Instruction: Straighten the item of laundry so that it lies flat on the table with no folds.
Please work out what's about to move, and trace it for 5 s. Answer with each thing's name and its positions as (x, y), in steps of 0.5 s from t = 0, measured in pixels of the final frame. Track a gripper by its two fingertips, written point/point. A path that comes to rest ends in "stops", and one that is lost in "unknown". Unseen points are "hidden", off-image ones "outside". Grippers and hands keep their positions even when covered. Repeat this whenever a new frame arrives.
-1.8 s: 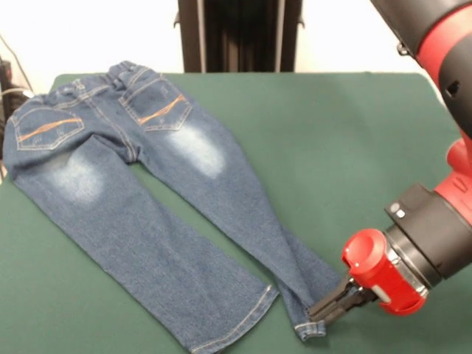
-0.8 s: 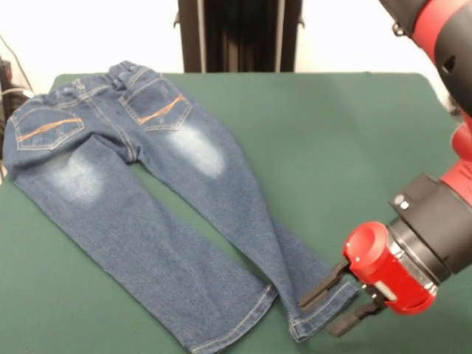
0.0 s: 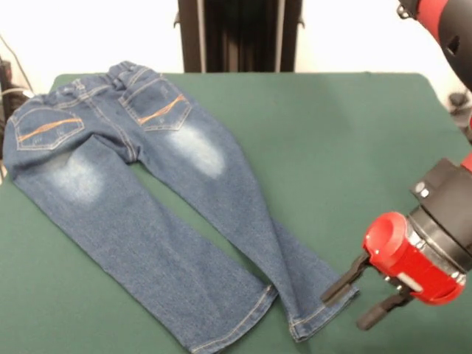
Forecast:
red two-finger gripper: (324, 302)/(360, 326) (338, 281)/(383, 302) (313, 241)/(366, 262) (298, 236)/(355, 253) (294, 251)/(353, 265) (285, 264)/(343, 280) (285, 276)/(341, 291) (293, 283)/(348, 296) (300, 291)/(353, 303) (298, 299)/(351, 311) (288, 296)/(337, 310)

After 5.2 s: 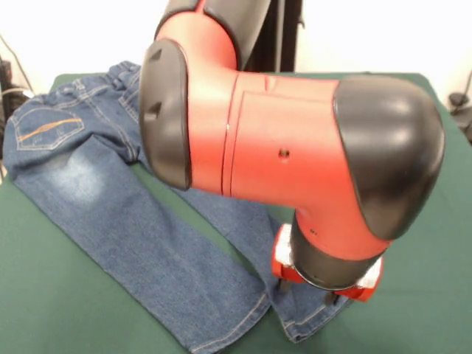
red two-finger gripper: (282, 291)/(329, 305) (290, 268)/(336, 280) (311, 263)/(360, 274) (329, 263)/(378, 274) (337, 277)/(385, 291) (336, 279)/(385, 294) (331, 278)/(376, 295) (328, 270)/(373, 286) (346, 271)/(392, 286) (353, 272)/(399, 286) (350, 273)/(397, 287)

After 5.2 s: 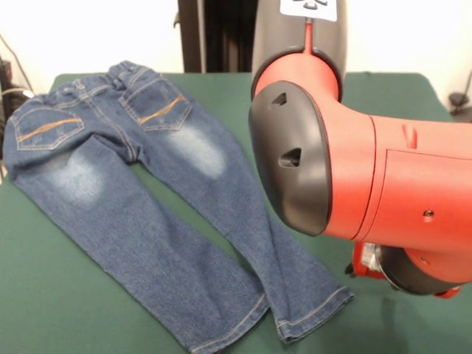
red two-finger gripper: (347, 273)/(395, 287) (346, 273)/(393, 287) (329, 272)/(375, 286) (315, 281)/(361, 294) (312, 294)/(357, 306) (312, 296)/(358, 308) (313, 298)/(358, 312) (323, 302)/(354, 313) (335, 307)/(349, 312) (339, 309)/(347, 312) (339, 309)/(347, 312)

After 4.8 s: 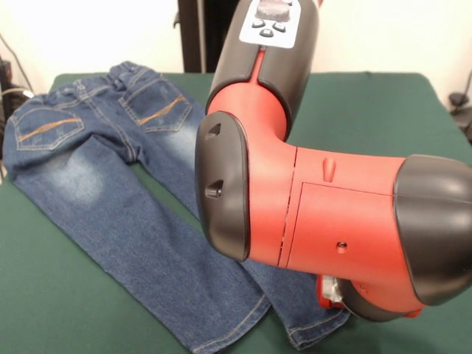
blue denim jeans: (162, 204) (162, 204) (162, 204) (162, 204) (163, 204) (164, 204) (165, 204) (180, 203) (185, 202) stops
red two-finger gripper: (339, 309)/(347, 312) (339, 309)/(347, 312) (339, 309)/(347, 312) (339, 309)/(347, 312) (341, 308)/(349, 311) (343, 306)/(351, 309) (347, 303)/(356, 305) (408, 284)/(417, 285) (417, 275)/(430, 276) (411, 264)/(454, 265) (408, 259)/(454, 260)

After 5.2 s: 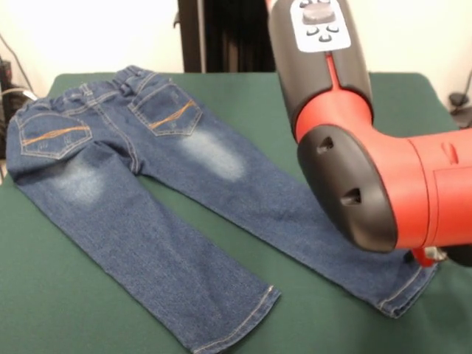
red two-finger gripper: (407, 258)/(454, 259) (397, 244)/(445, 240) (356, 229)/(407, 223) (319, 233)/(370, 230) (289, 244)/(340, 244) (248, 260)/(299, 262) (206, 288)/(260, 289) (186, 310)/(239, 311) (172, 315)/(222, 317) (175, 306)/(225, 305) (188, 277)/(234, 273)

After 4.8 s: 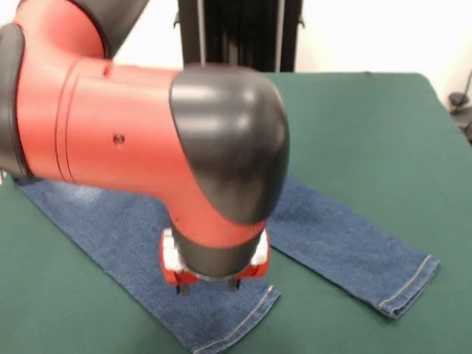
blue denim jeans: (186, 201) (186, 201) (186, 201) (186, 201) (186, 201) (186, 201) (185, 202) (183, 205) (182, 207) (181, 210) (181, 212)
red two-finger gripper: (183, 294)/(233, 290) (194, 257)/(232, 252) (192, 252)/(206, 250) (186, 263)/(202, 261) (219, 280)/(233, 278) (244, 296)/(257, 294) (244, 308)/(256, 306) (235, 318)/(248, 317) (232, 330)/(245, 328) (232, 343)/(245, 339) (236, 353)/(248, 352)

